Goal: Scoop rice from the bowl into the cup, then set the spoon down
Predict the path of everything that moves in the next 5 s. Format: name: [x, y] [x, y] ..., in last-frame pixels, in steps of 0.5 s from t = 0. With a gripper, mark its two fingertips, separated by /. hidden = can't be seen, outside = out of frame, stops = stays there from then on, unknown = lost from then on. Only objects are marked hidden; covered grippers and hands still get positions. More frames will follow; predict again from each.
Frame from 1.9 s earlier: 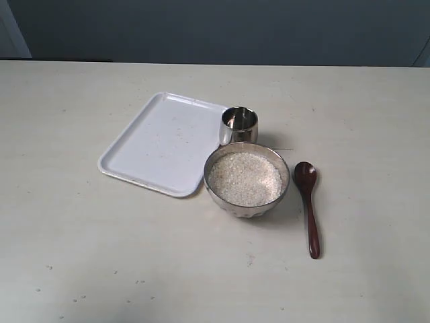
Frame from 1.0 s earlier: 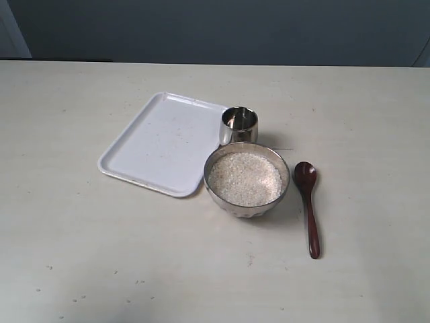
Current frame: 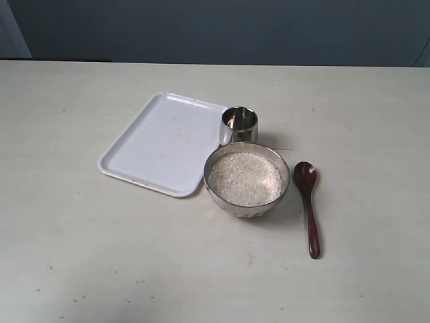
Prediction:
dark red wooden spoon: [309, 209] [309, 209] [309, 209] [309, 209] [309, 209] [309, 209] [321, 209] [330, 196] [303, 145] [293, 150] [284, 155]
robot's right gripper: outside outside [317, 233]/[317, 233] [306, 229]/[315, 228] [291, 229]/[318, 226] [298, 239]/[327, 233] [301, 244]/[319, 240] [358, 226]/[369, 219] [335, 173]/[341, 162] [319, 174]/[322, 161] [306, 173]/[308, 161]

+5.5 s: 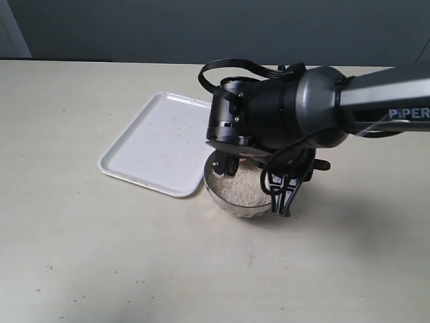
dark red wooden spoon: [274, 161] [278, 169] [277, 177] [282, 179] [287, 181] [284, 184] [290, 148] [291, 126] [288, 120] [286, 110] [280, 108]
robot's right gripper: [308, 174]/[310, 161] [318, 176]/[320, 163] [309, 195]/[309, 182] [319, 200]/[322, 187] [311, 200]/[314, 187] [315, 210]/[320, 198] [303, 169]/[309, 159] [320, 154]/[327, 146] [312, 144]/[318, 136] [309, 134]/[315, 125] [310, 130]/[316, 121]

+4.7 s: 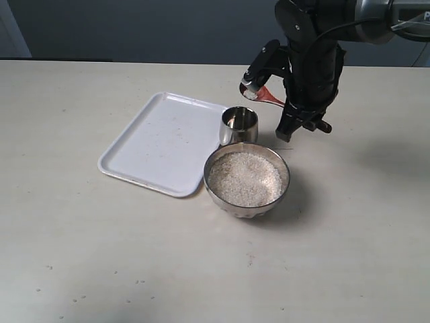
dark red wooden spoon: [285, 106] [277, 109] [277, 110] [281, 110] [280, 108] [278, 109] [276, 111] [275, 110] [282, 117] [283, 111] [266, 104]
robot's right gripper: [309, 131]/[315, 122] [308, 128]/[314, 119] [309, 130]/[313, 120] [313, 130]/[317, 120] [311, 126]/[315, 115] [309, 127]/[313, 115] [309, 128]/[313, 117] [309, 125]/[313, 114] [318, 134]/[321, 123] [317, 124]/[320, 112] [298, 125]/[303, 113]

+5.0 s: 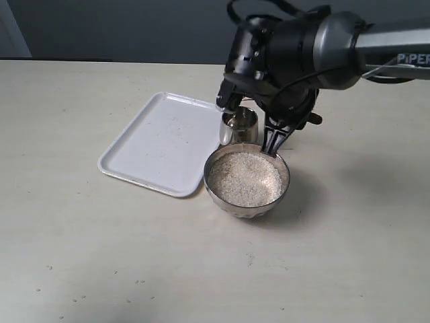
dark red wooden spoon: [270, 106] [213, 72] [168, 98] [164, 131] [170, 143] stops
robot's right gripper: [302, 125]/[307, 113] [233, 107]/[241, 100] [175, 141]/[184, 137] [168, 157]/[178, 153] [159, 147]/[171, 143] [253, 32]/[253, 32] [361, 23]/[361, 22] [424, 88]/[425, 88] outside outside outside

